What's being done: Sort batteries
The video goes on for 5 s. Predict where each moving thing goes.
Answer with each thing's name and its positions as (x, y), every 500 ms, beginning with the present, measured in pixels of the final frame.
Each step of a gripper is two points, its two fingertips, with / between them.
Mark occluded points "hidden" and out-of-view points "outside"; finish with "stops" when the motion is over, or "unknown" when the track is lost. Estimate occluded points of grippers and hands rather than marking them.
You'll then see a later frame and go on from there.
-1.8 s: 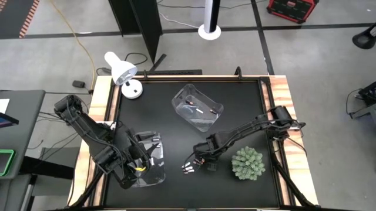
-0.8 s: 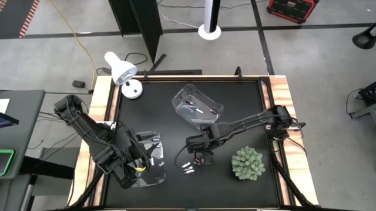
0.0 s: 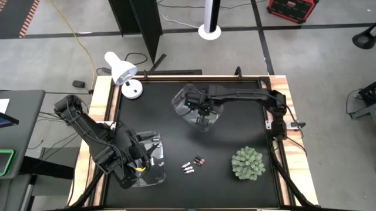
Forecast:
black and copper battery: (200, 159) (200, 159) (200, 159) (200, 159) hidden hidden hidden hidden hidden (207, 135) (207, 135)
right gripper: (200, 114)/(200, 111) (204, 115)/(206, 112) (206, 117)/(208, 111) (206, 124)/(208, 116) (200, 152)/(202, 144) (197, 164)/(199, 155) (195, 164)/(198, 156) (194, 164)/(198, 156) stops

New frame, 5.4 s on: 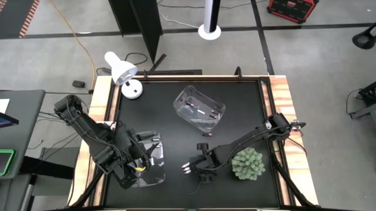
right gripper: (193, 165)/(195, 160) (193, 155)/(194, 150) (197, 129)/(198, 125) (206, 117)/(207, 113) (208, 116)/(209, 112) (207, 117)/(210, 111) (208, 114)/(210, 107) (207, 128)/(208, 121) (201, 146)/(202, 139) (198, 151)/(200, 144) (197, 151)/(199, 144)

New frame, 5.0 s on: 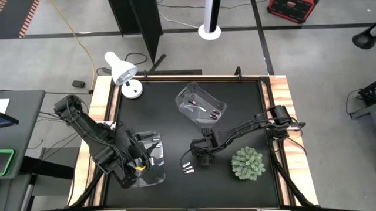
right gripper: (197, 151)/(199, 144) (197, 152)/(198, 145) (197, 151)/(198, 146) (197, 151)/(198, 147) (196, 150)/(197, 146) (193, 141)/(194, 137) (190, 119)/(191, 116) (191, 104)/(192, 101) (193, 99)/(194, 96) stops

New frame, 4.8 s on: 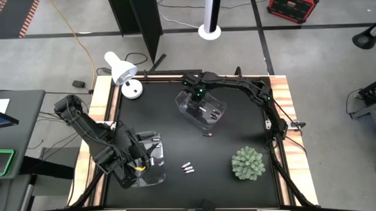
black and copper battery: (213, 117) (213, 117) hidden hidden hidden hidden (214, 125) stops
black and copper battery: (207, 135) (207, 135) (207, 135) (207, 135) (206, 143) (204, 162) (201, 179) (197, 192) (191, 204) stops
black and copper battery: hidden hidden hidden (196, 97) (195, 104) (192, 111) stops
black and copper battery: (214, 115) (214, 115) hidden hidden hidden hidden (214, 123) stops
left gripper: (159, 144)/(155, 134) (159, 144)/(155, 134) (159, 144)/(155, 134) (159, 144)/(155, 134) (159, 144)/(155, 134) (159, 143)/(155, 134) (159, 142)/(154, 134) (160, 143)/(154, 135) (163, 144)/(154, 138) (160, 159)/(155, 150) (156, 176)/(156, 163)
right gripper: (192, 102)/(194, 96) (192, 102)/(194, 96) (195, 110)/(197, 104) (198, 121)/(200, 114) (204, 134)/(206, 128) (208, 136)/(209, 129) (207, 152)/(208, 145) (203, 179)/(203, 173) (198, 204)/(197, 197) (195, 209)/(194, 203) (193, 210)/(192, 204)

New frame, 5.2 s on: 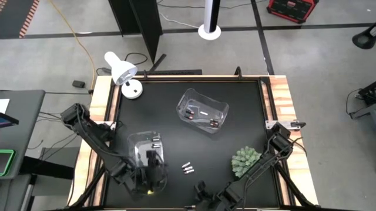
clear plastic bin: (146, 159) (146, 159) (150, 161) (149, 156) (148, 152) stops
left gripper: (154, 183)/(157, 169) (157, 207)/(163, 196) (167, 209)/(172, 199) (168, 209)/(172, 201) (170, 209)/(172, 202) (172, 209)/(174, 204) (176, 209)/(177, 204) (179, 208)/(180, 204) (182, 208)/(183, 205) (185, 208)/(186, 205) (185, 208)/(186, 204)

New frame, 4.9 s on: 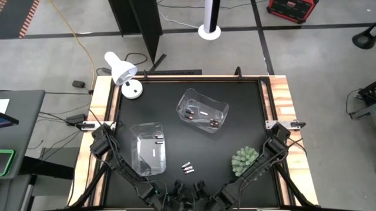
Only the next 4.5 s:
left gripper: (185, 208)/(186, 205) (186, 207)/(187, 204) (187, 206)/(188, 203) (186, 207)/(190, 200) (187, 202)/(190, 196) (184, 175)/(186, 170) (180, 148)/(181, 144) (177, 121)/(177, 118) (183, 112)/(183, 110) (196, 110)/(196, 107)
right gripper: (193, 209)/(192, 205) (190, 208)/(189, 204) (190, 207)/(189, 203) (192, 203)/(190, 200) (192, 200)/(190, 196) (186, 182)/(185, 178) (180, 164)/(179, 159) (175, 147)/(174, 141) (188, 125)/(188, 120) (221, 121)/(222, 114)

